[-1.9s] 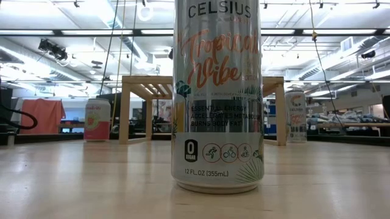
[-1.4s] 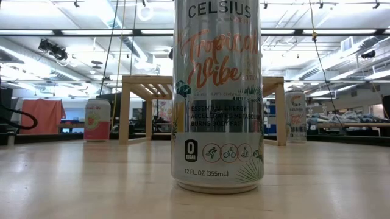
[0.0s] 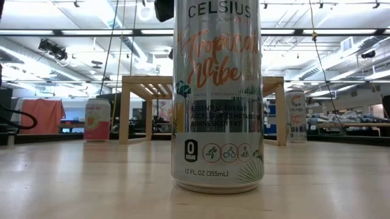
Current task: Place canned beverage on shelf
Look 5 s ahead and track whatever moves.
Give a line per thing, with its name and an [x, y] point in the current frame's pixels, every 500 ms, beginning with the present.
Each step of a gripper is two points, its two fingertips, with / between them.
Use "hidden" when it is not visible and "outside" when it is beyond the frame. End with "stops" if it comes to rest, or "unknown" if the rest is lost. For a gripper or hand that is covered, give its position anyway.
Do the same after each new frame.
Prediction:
Celsius Tropical Vibe can: [218, 82] [218, 82] [218, 82] [218, 82] [218, 82] [218, 82] [213, 80] [208, 79] [205, 79] [204, 80] [202, 81]
robot's left gripper: [196, 17]/outside [214, 2]/outside outside outside outside outside outside outside outside outside outside

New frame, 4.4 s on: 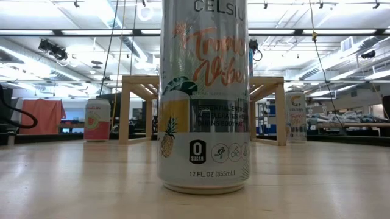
Celsius Tropical Vibe can: [204, 80] [202, 81] [201, 82] [199, 83] [200, 84] [200, 85] [186, 59] [179, 36] [173, 31] [166, 35] [158, 39]
robot's left gripper: outside outside outside [206, 10]/outside [211, 21]/outside [212, 17]/outside [202, 17]/outside [185, 5]/outside [175, 21]/[174, 7] [162, 5]/outside [161, 23]/[159, 16]

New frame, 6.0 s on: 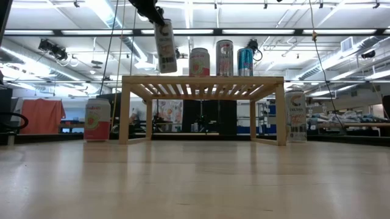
Celsius Tropical Vibe can: [165, 46] [163, 49] [161, 51] stops
robot's left gripper: [168, 29]/[164, 25] [166, 30]/[162, 21] [165, 40]/[161, 31] [164, 40]/[162, 31] [165, 41]/[162, 32] [165, 42]/[163, 33] [166, 40]/[164, 32] [167, 24]/[166, 15] [173, 13]/[168, 1] outside [163, 3]/outside

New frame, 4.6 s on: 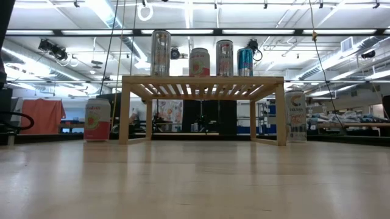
robot's left gripper: [165, 0]/outside [162, 14]/[158, 3] [149, 57]/[144, 51] [164, 48]/[163, 43] [167, 68]/[167, 66] [164, 71]/[166, 71] [164, 72]/[165, 71] [162, 73]/[165, 72] [163, 72]/[165, 71] [165, 45]/[165, 41] [154, 22]/[154, 16]

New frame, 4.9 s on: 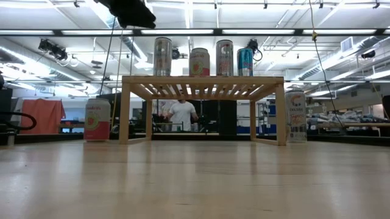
robot's left gripper: [155, 26]/[155, 20] [152, 13]/[152, 6] [149, 8]/outside [145, 5]/outside stops
robot's right gripper: outside outside outside outside outside outside/[227, 1] outside outside outside outside/[237, 12] [250, 28]/[258, 35]

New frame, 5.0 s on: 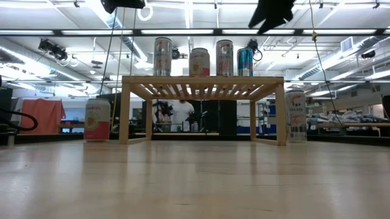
Celsius Tropical Vibe can: [296, 117] [296, 117] [296, 117] [296, 117] [296, 117] [294, 117] [294, 117] [293, 117] [294, 113] [298, 94] [299, 67]
robot's right gripper: [250, 28]/[258, 35] [268, 43]/[281, 45] [278, 64]/[296, 64] [280, 84]/[299, 84] [282, 88]/[302, 88] [283, 98]/[303, 98] [285, 106]/[304, 105] [284, 108]/[300, 108] [283, 105]/[297, 104] [288, 84]/[301, 84] [290, 55]/[302, 57]

